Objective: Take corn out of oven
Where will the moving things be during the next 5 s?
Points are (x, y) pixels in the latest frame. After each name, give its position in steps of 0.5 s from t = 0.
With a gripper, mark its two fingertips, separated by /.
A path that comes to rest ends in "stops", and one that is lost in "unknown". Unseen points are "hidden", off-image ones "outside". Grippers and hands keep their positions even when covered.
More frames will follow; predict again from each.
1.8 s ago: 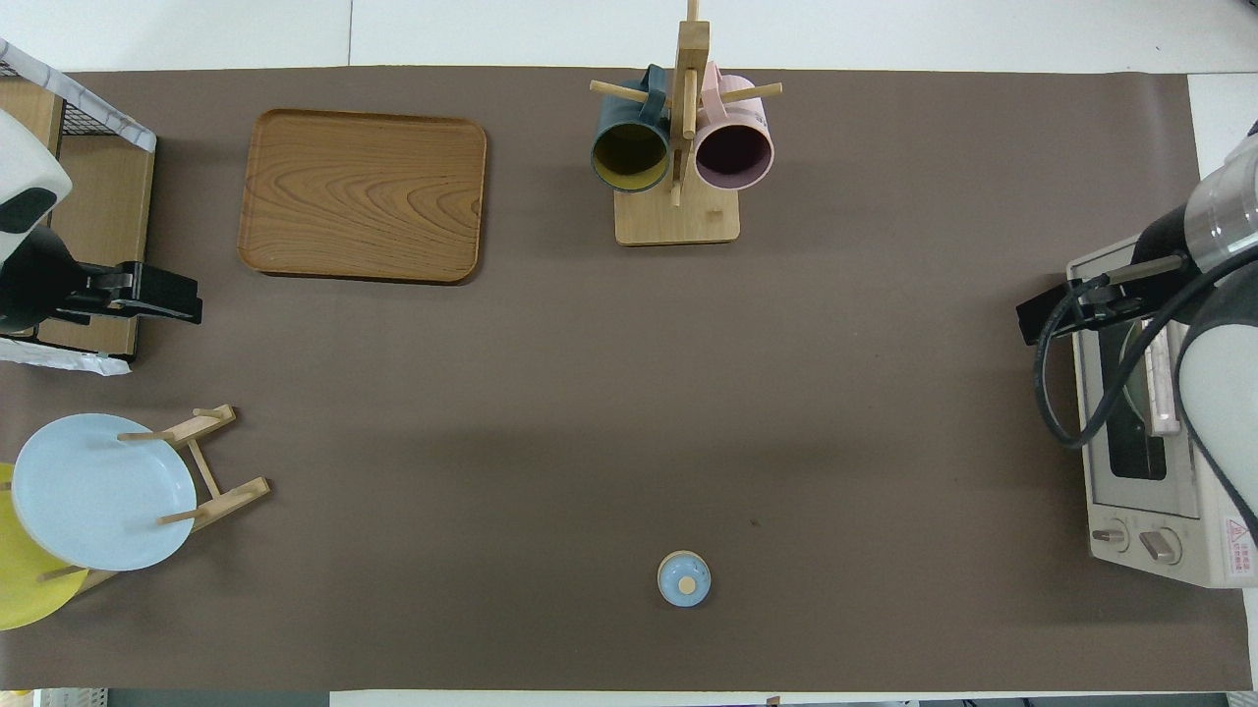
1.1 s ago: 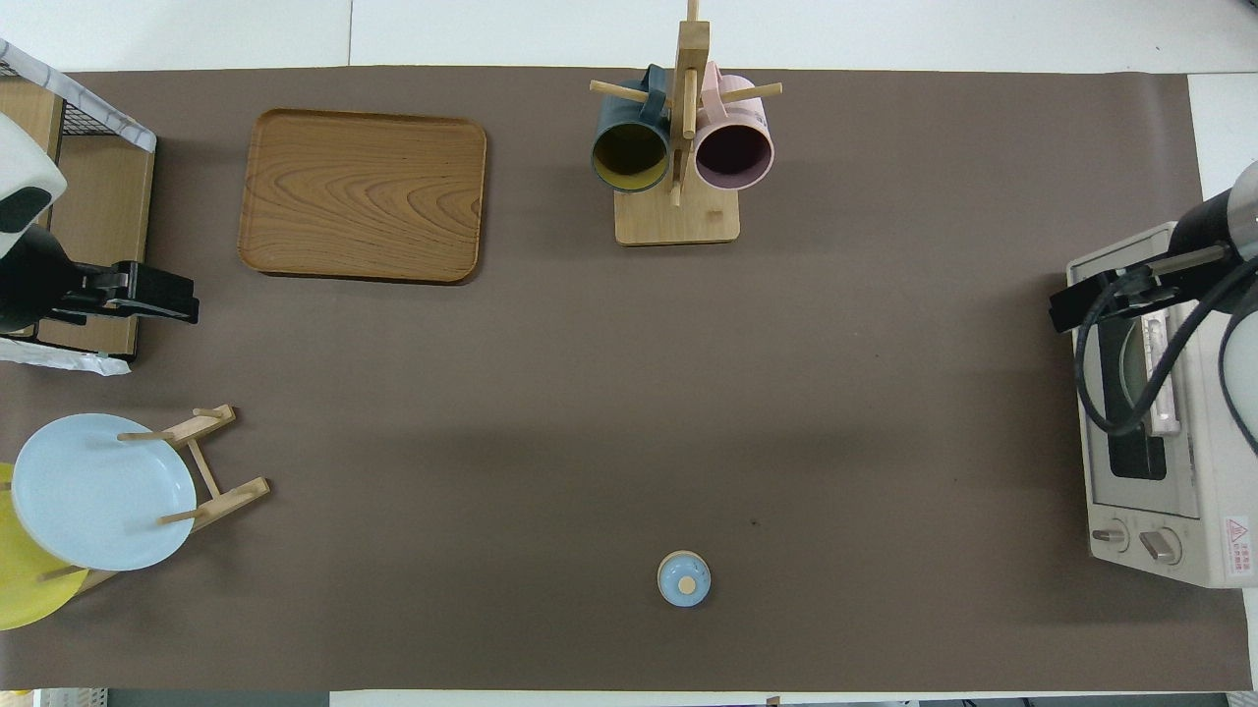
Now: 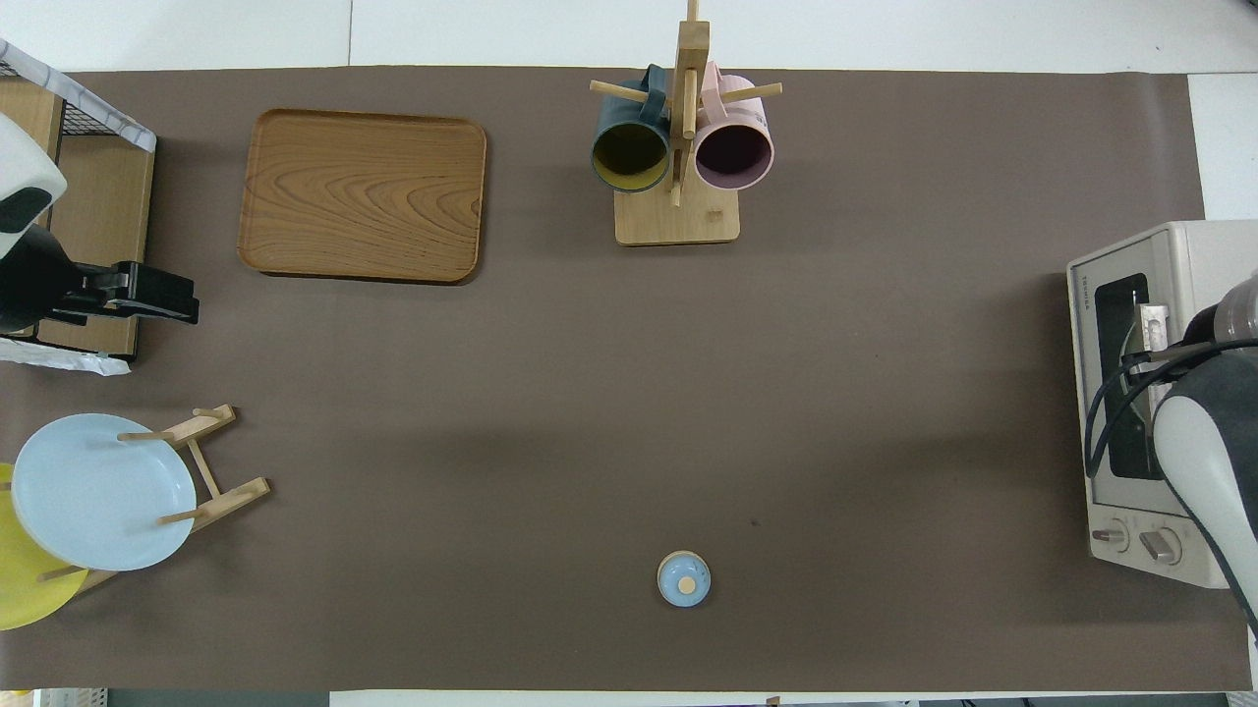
yellow corn cob: hidden hidden hidden hidden hidden hidden hidden (1156, 377) hidden hidden (1116, 369)
toaster oven door: (1134, 375) (1134, 375) (1132, 375) (1097, 377) (1066, 378) (1029, 383) (1015, 385) stops
robot's right gripper: (1156, 373)/(1155, 373) (1156, 379)/(1156, 379) (1150, 380)/(1149, 380) (1086, 383)/(1085, 383) (1007, 385)/(1006, 385) (957, 384)/(956, 384) (940, 381)/(939, 381) (922, 355)/(921, 355) (1027, 366)/(979, 371) (1072, 389)/(1024, 394) (1078, 397)/(1034, 404)

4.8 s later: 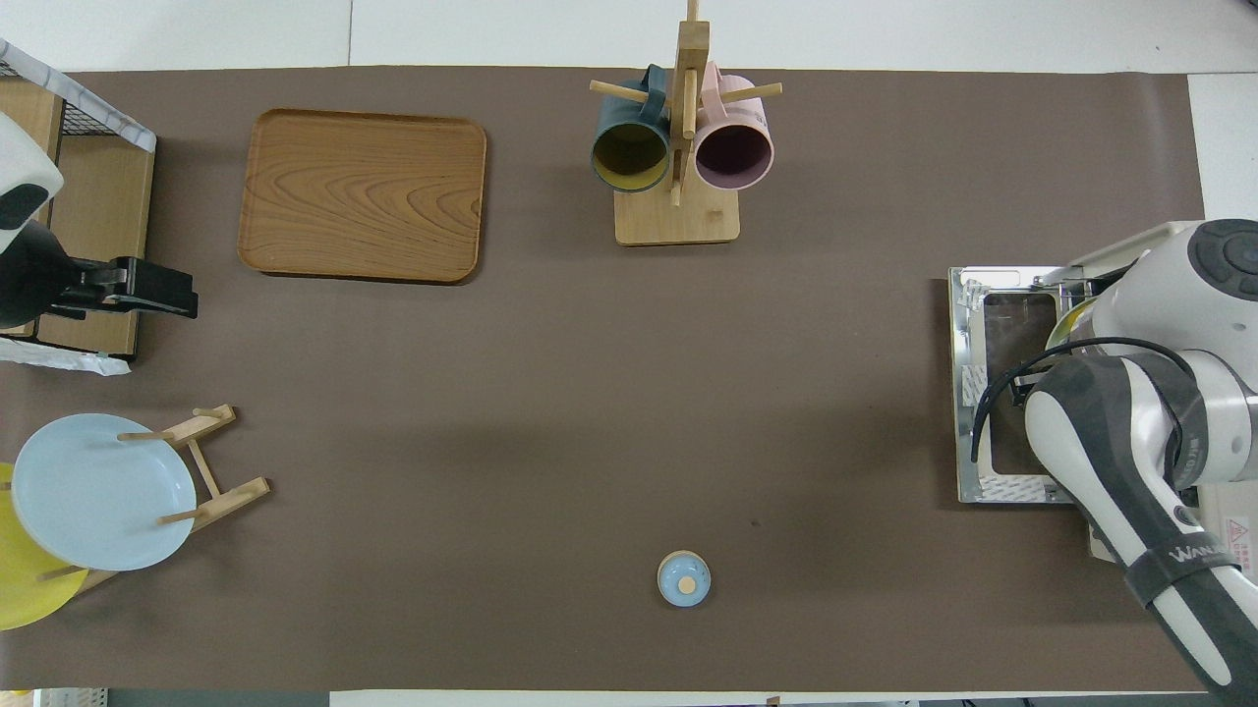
yellow corn cob: (1116, 369) (1114, 368) (1113, 367) hidden (898, 395) (761, 404) (687, 405) (676, 408) (668, 407) stops
light green plate: (1114, 369) (1111, 367) (1109, 365) hidden (885, 400) (745, 402) (671, 401) (662, 404) stops
robot's left gripper: (184, 302)/(78, 304) (188, 302)/(81, 304) (192, 300)/(85, 301) (192, 300)/(86, 301) (194, 301)/(88, 302) (208, 309)/(105, 310) (205, 298)/(102, 300) (205, 293)/(102, 295) (216, 293)/(116, 294) (367, 320)/(277, 310) (567, 347)/(486, 346)
robot's right gripper: (1069, 394)/(1024, 400) (1075, 406)/(1044, 411) (1041, 396)/(1036, 397) (953, 410)/(950, 410) (804, 425)/(802, 426) (628, 405)/(626, 406) (601, 406)/(599, 406) (592, 405)/(569, 403) (647, 373)/(620, 371) (821, 363)/(784, 363) (881, 397)/(880, 397)

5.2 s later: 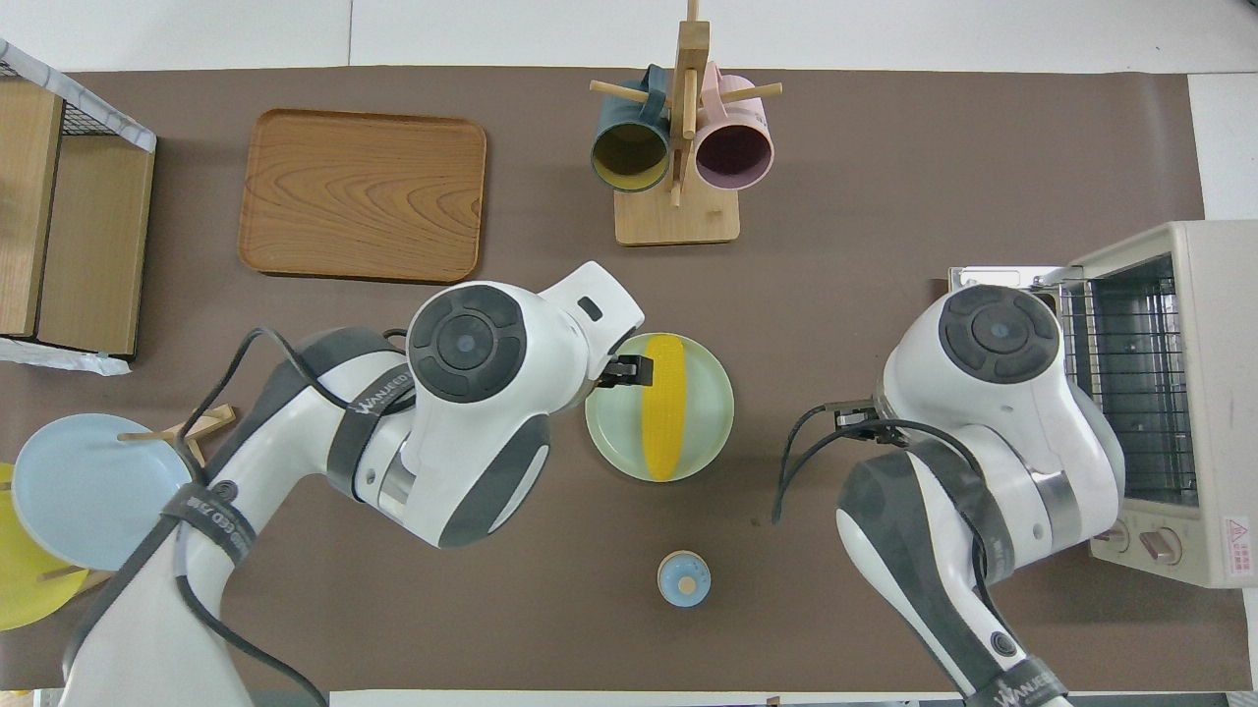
yellow corn cob: (664, 407) (664, 407) (664, 407) (664, 407) (661, 403) (594, 357) (439, 251) (373, 188) (355, 172) (366, 171) (368, 173)
toaster oven door: (1014, 385) (1014, 385) (1014, 385) (1015, 385) (1022, 384) (1067, 379) (1134, 375) stops
robot's left gripper: (624, 367)/(545, 364) (693, 397)/(622, 390) (707, 400)/(637, 391) (698, 399)/(632, 392) (685, 395)/(644, 392) (603, 329)/(558, 332) (438, 227)/(394, 234) (375, 165)/(336, 172) (380, 162)/(343, 168) (387, 153)/(338, 160) (341, 130)/(269, 141)
robot's right gripper: (883, 431)/(882, 431) (932, 460)/(932, 460) (951, 459)/(950, 459) (949, 455)/(948, 455) (958, 454)/(957, 454) (1071, 439)/(1070, 439) (1170, 437)/(1169, 437) (1166, 411)/(1165, 412) (1074, 368)/(1073, 368) (1058, 363)/(1028, 368) (1123, 352)/(1021, 368)

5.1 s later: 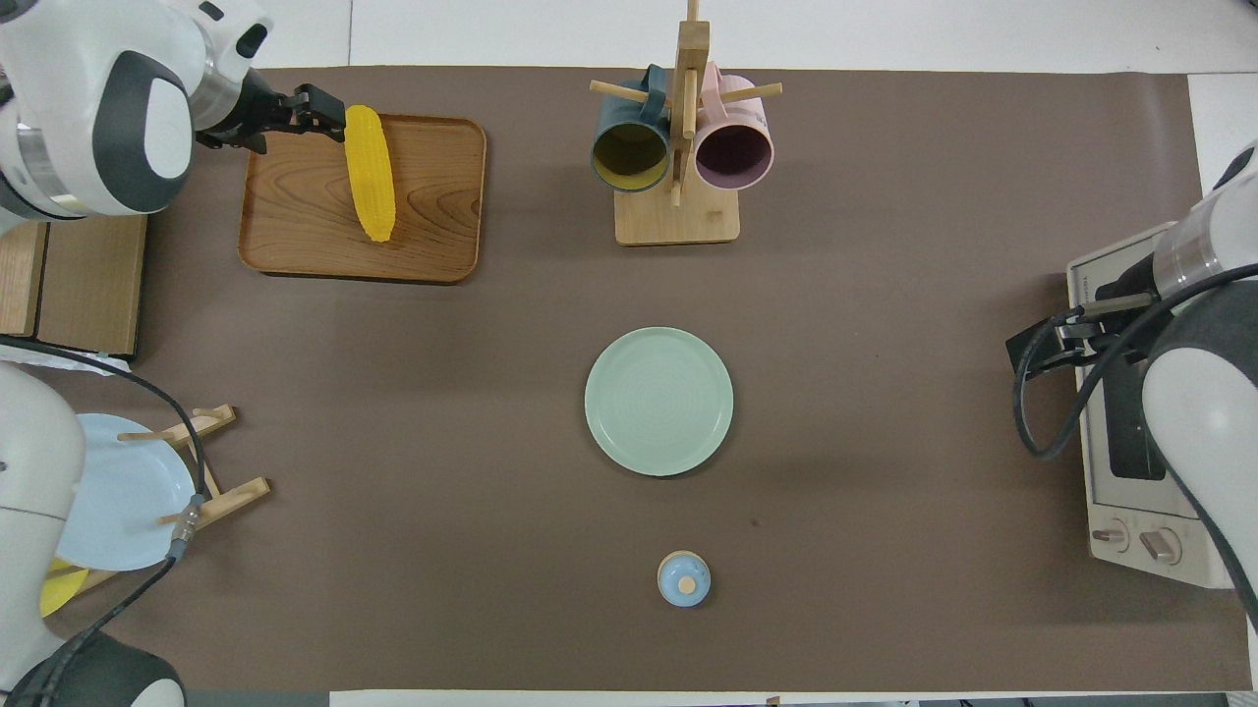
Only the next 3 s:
robot's left gripper: (330, 129)/(257, 141) (237, 170)/(148, 186) (174, 294)/(73, 303) (201, 346)/(101, 349) (198, 332)/(92, 331) stops
robot's right gripper: (1126, 352)/(1023, 368) (1128, 347)/(1027, 360) (1172, 336)/(1067, 345) stops

